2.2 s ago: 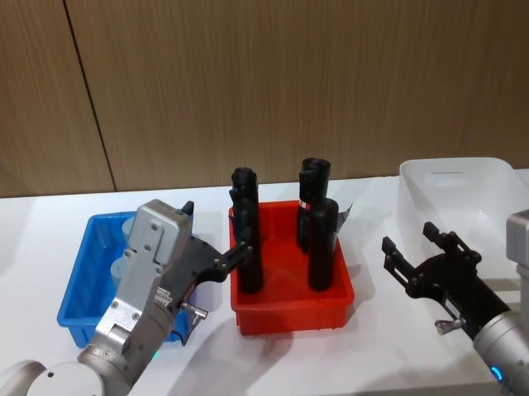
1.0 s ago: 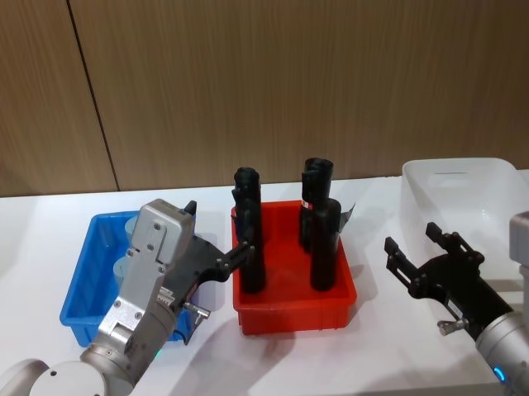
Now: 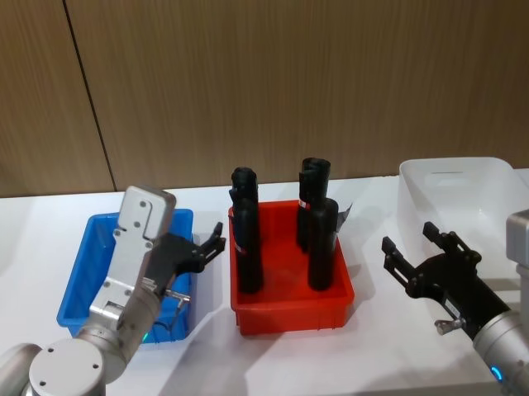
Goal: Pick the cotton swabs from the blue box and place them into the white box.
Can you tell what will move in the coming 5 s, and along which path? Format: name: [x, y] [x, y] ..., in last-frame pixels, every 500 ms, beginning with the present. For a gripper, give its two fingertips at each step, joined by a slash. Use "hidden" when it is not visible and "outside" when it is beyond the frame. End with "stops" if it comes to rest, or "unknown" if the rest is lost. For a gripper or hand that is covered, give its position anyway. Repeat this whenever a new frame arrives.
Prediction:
cotton swab jar with blue lid: hidden hidden [131, 282] [131, 282] [131, 282] [131, 282] [132, 280] [134, 269] [152, 224] [197, 188] [254, 166]
robot's left gripper: [165, 214]/[218, 232] [133, 224]/[185, 235] [112, 243]/[163, 249] [103, 256]/[152, 260] [102, 259]/[149, 263] [106, 262]/[152, 265] [116, 264]/[150, 266] [119, 251]/[150, 255] [133, 204]/[165, 212] [176, 162]/[208, 174] [240, 135]/[272, 151]

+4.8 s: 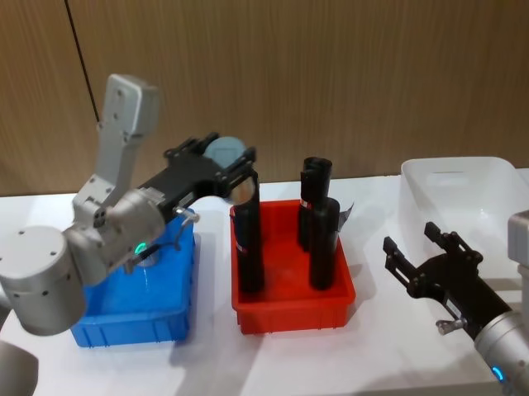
cotton swab jar with blue lid: [231, 170] [288, 160] [312, 160] [319, 160] [324, 160] stops
robot's left gripper: [211, 144]/[244, 158] [274, 130]/[306, 148] [303, 128]/[334, 147] [311, 127]/[342, 147] stops
robot's right gripper: [387, 240]/[425, 226] [387, 240]/[425, 226] [387, 240]/[425, 226] [381, 239]/[419, 224] [365, 229]/[401, 210] [349, 219]/[396, 191] [337, 209]/[387, 178] [324, 202]/[372, 170] [315, 190]/[363, 159] [310, 182]/[357, 152] [309, 177]/[340, 156]

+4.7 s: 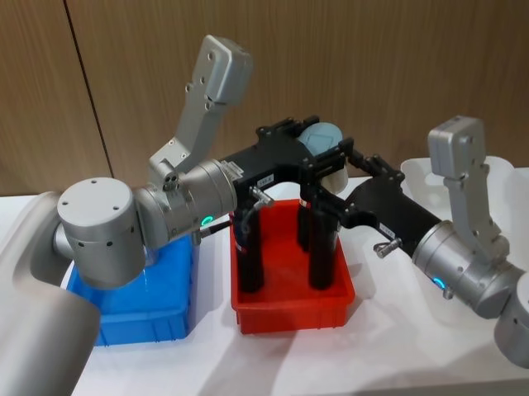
cotton swab jar with blue lid: [323, 159] [325, 161] [326, 162] [333, 166] [346, 174] [373, 175] [420, 170] [447, 184] [442, 223] [440, 239] [440, 240]
robot's right gripper: [309, 179]/[349, 154] [308, 176]/[338, 156] [306, 175]/[336, 155] [306, 177]/[336, 157] [317, 188]/[346, 170] [352, 187]/[382, 173] [399, 173]/[431, 163] [439, 178]/[471, 170] [449, 196]/[491, 187] [451, 202]/[498, 193] [452, 203]/[498, 194]

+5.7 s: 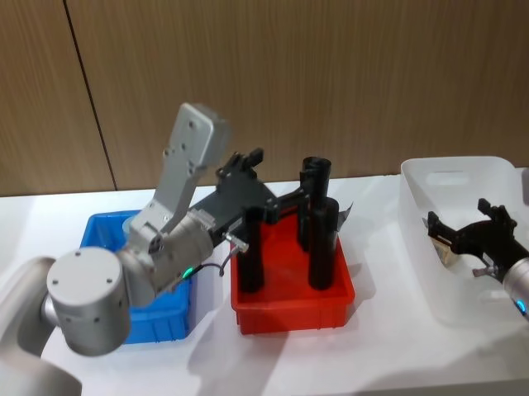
robot's left gripper: [258, 158]/[306, 187] [221, 187]/[272, 213] [192, 209]/[246, 234] stops
robot's right gripper: [431, 214]/[479, 202] [410, 226]/[460, 210] [388, 238]/[440, 220] [380, 244]/[433, 225] [379, 243]/[432, 224] [361, 243]/[410, 221] [334, 233]/[376, 207] [318, 224]/[355, 200] [309, 220]/[344, 198] [309, 216]/[343, 196] [310, 213]/[344, 193]

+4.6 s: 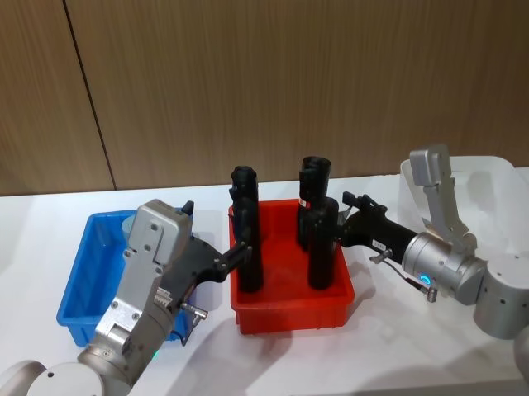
black trash bag roll: [322, 244] [322, 244] [322, 244] [322, 243] [322, 240] [328, 211] [362, 167] [419, 146] [466, 165] [476, 203] [478, 228]
robot's right gripper: [309, 215]/[344, 195] [309, 213]/[343, 193] [303, 215]/[336, 195] [302, 215]/[327, 198] [305, 209]/[322, 198] [308, 184]/[327, 172] [343, 132]/[366, 118] [399, 108]/[426, 95] [448, 127]/[476, 116] [464, 157]/[490, 148] [461, 171]/[502, 158]

